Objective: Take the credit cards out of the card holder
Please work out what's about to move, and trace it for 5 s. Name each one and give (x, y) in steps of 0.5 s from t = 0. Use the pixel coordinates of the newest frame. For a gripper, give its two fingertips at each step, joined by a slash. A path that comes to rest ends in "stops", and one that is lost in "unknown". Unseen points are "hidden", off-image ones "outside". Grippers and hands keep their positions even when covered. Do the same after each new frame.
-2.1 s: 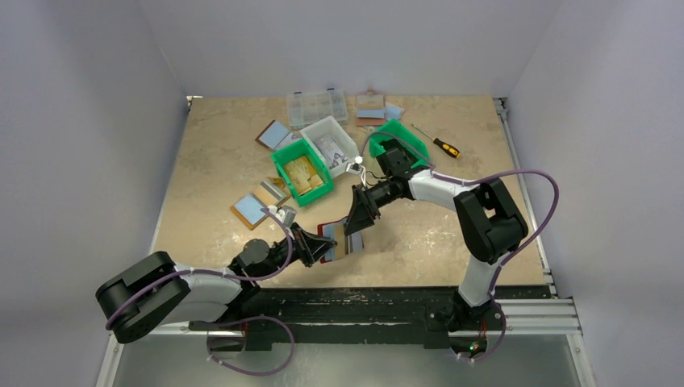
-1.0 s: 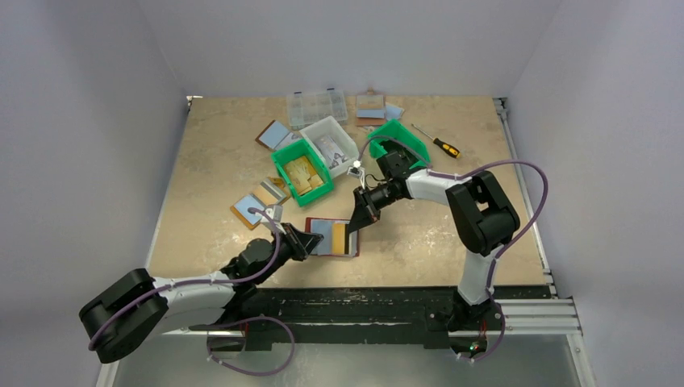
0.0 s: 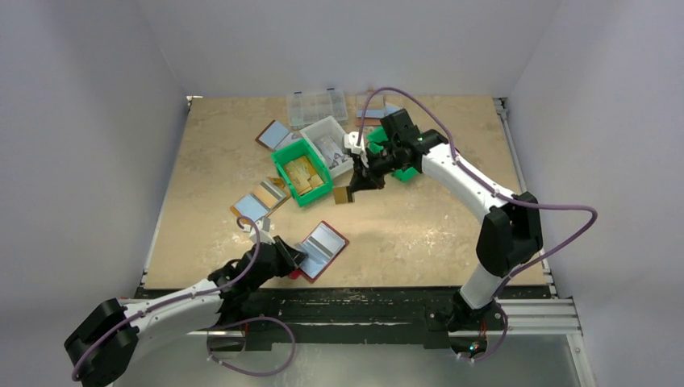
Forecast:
gold credit card: (343, 195) hidden (303, 180) stops
left gripper: (307, 254)/(302, 260) (304, 253)/(298, 262) (297, 247)/(287, 260) (294, 239)/(282, 256) (295, 235)/(280, 255) (310, 235)/(293, 254) (328, 236)/(310, 254) stops
right gripper: (348, 189)/(352, 192) (321, 179)/(324, 183) (306, 184)/(311, 189) (306, 186)/(315, 193) (311, 186)/(325, 196) (342, 189)/(350, 217) (381, 186)/(377, 219) (381, 188)/(377, 220) (379, 190)/(375, 220) (377, 192)/(374, 221) (375, 194)/(372, 222)

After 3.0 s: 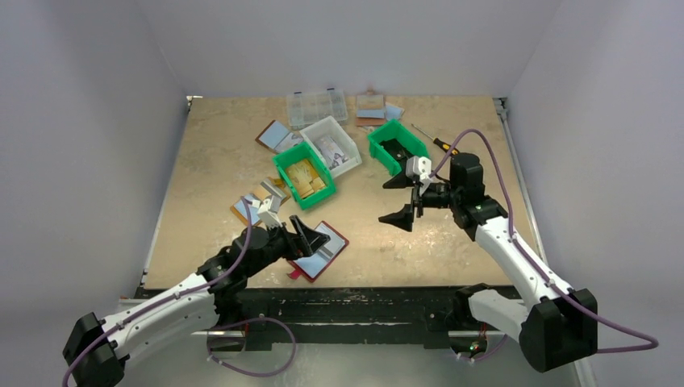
right gripper: (383, 186)/(378, 219) (381, 188)/(377, 220) (379, 190)/(375, 220) (377, 192)/(374, 221) (375, 195)/(372, 222) (373, 197)/(371, 222) (371, 199)/(369, 223) (369, 201)/(368, 224) (368, 203)/(366, 224) (366, 205)/(364, 225) (364, 207)/(363, 226)

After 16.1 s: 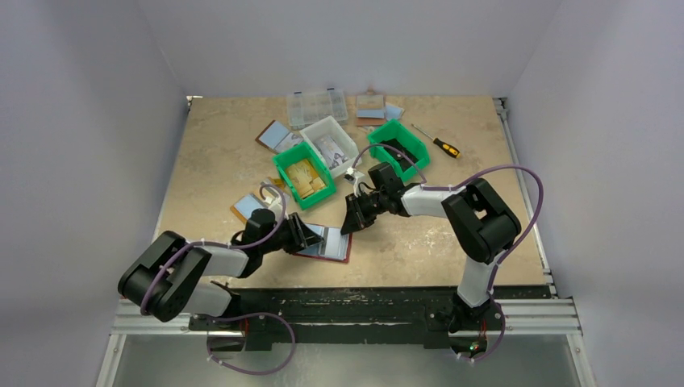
red card holder: (323, 243) (321, 243) (320, 244) (318, 245) (317, 245) (315, 246) (314, 247) (312, 248) stops
left gripper: (322, 238)/(316, 243) (320, 240)/(315, 244) (319, 241)/(314, 245) (317, 242)/(312, 246) (316, 244)/(311, 247) (314, 245)/(309, 249) (313, 246)/(308, 250) (311, 247)/(307, 251) (310, 249)/(305, 252) stops

